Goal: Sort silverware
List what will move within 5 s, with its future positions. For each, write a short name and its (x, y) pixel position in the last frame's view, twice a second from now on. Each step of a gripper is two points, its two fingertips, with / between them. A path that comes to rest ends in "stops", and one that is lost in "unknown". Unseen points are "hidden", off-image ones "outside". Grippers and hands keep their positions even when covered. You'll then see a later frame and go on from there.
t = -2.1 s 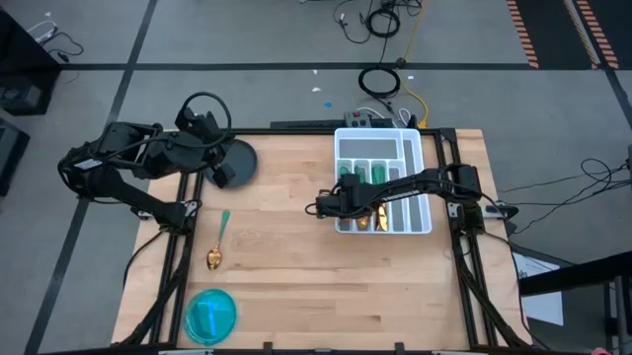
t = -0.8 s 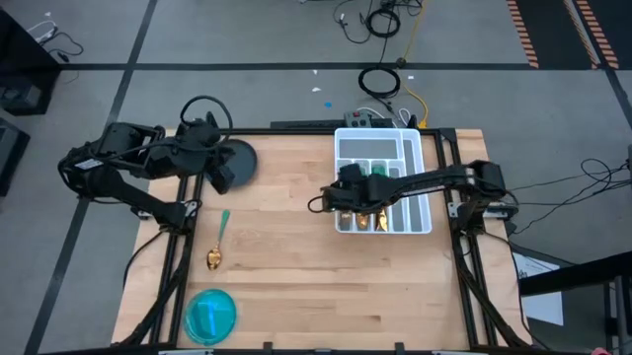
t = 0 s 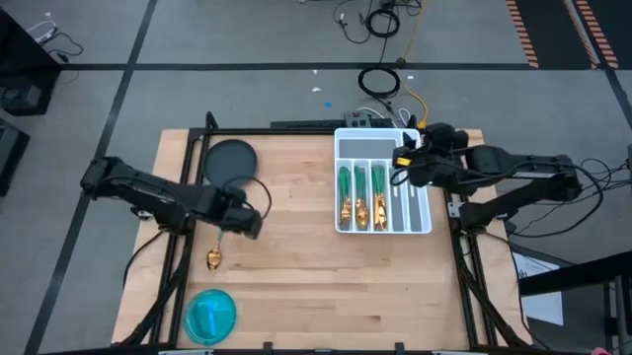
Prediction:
gold spoon with green handle: (219, 241) (219, 241) (219, 241) (219, 241) (219, 241) (218, 241) (219, 241) (224, 237) (254, 225) (297, 205) (324, 173)
robot's left gripper: (236, 221)/(239, 222) (241, 242)/(243, 243) (237, 242)/(243, 247) (214, 241)/(223, 246) (217, 245)/(225, 249) (212, 239)/(221, 244) (213, 243)/(221, 247) (219, 245)/(220, 245) (250, 243)/(250, 243) (305, 208)/(305, 208) (329, 170)/(329, 170)
robot's right gripper: (404, 133)/(420, 130) (406, 134)/(422, 128) (404, 135)/(424, 127) (402, 138)/(421, 130) (399, 142)/(417, 133) (399, 142)/(417, 133) (395, 144)/(413, 136) (393, 148)/(411, 139) (397, 146)/(415, 137) (417, 137)/(435, 129) (420, 137)/(437, 129)

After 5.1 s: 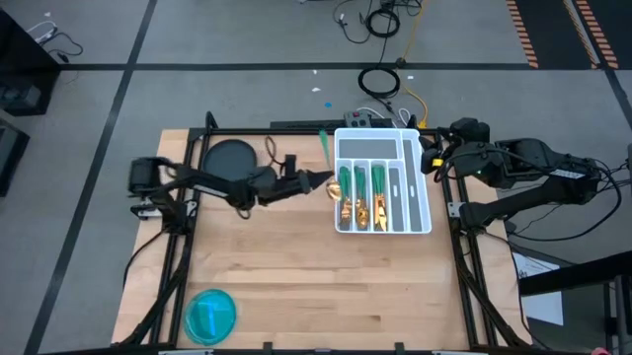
gold spoon with green handle: (329, 167) (346, 174) (359, 181) (357, 187) (360, 190) (361, 191) (362, 193) (365, 195) (368, 197) (365, 195) (358, 190)
robot's left gripper: (334, 172)/(334, 172) (359, 185)/(359, 185) (362, 182)/(362, 182) (357, 187)/(357, 187) (366, 200)/(366, 200) (359, 199)/(359, 199) (362, 201)/(362, 201) (361, 200)/(361, 200) (367, 198)/(371, 199) (379, 191)/(383, 192) (319, 132)/(323, 135)
robot's right gripper: (420, 137)/(438, 129) (420, 137)/(438, 129) (421, 138)/(439, 129) (422, 139)/(439, 129) (422, 139)/(439, 130) (422, 139)/(440, 130) (422, 139)/(440, 130) (422, 139)/(439, 130) (422, 139)/(439, 130) (413, 158)/(430, 147) (397, 184)/(398, 183)

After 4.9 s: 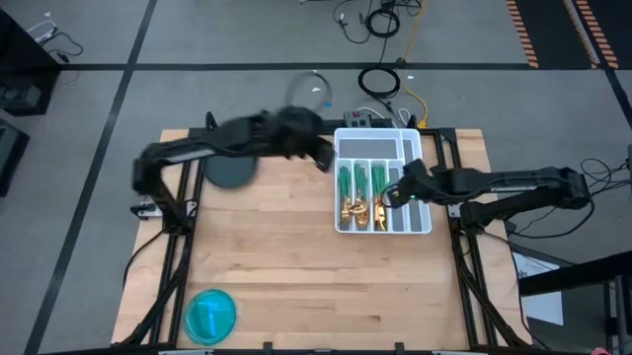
robot's left gripper: (332, 145)/(336, 148) (291, 118)/(295, 121) (290, 122)/(294, 126) stops
robot's right gripper: (398, 183)/(404, 180) (393, 187)/(393, 187) (397, 193)/(397, 193) (386, 181)/(386, 181) (366, 165)/(366, 165) (361, 185)/(368, 183) (362, 189)/(374, 187) (356, 200)/(368, 200) (357, 202)/(364, 202) (358, 201)/(359, 201) (348, 186)/(348, 186)

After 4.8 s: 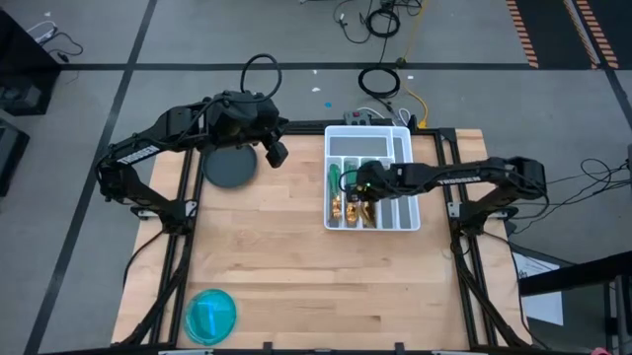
robot's left gripper: (288, 121)/(291, 126) (288, 121)/(291, 126) (288, 121)/(291, 126) (288, 121)/(291, 126) (288, 121)/(291, 126) (288, 121)/(291, 126) (288, 105)/(291, 111) (229, 112)/(230, 120) (217, 149)/(215, 154) (217, 169)/(216, 174) (242, 190)/(241, 194)
robot's right gripper: (356, 194)/(356, 194) (351, 180)/(351, 180) (342, 181)/(342, 181) (342, 183)/(342, 183) (346, 190)/(346, 190) (342, 192)/(352, 191) (356, 179)/(361, 170) (499, 164)/(491, 151) (454, 194)/(446, 178) (428, 204)/(417, 193) (417, 214)/(409, 202)

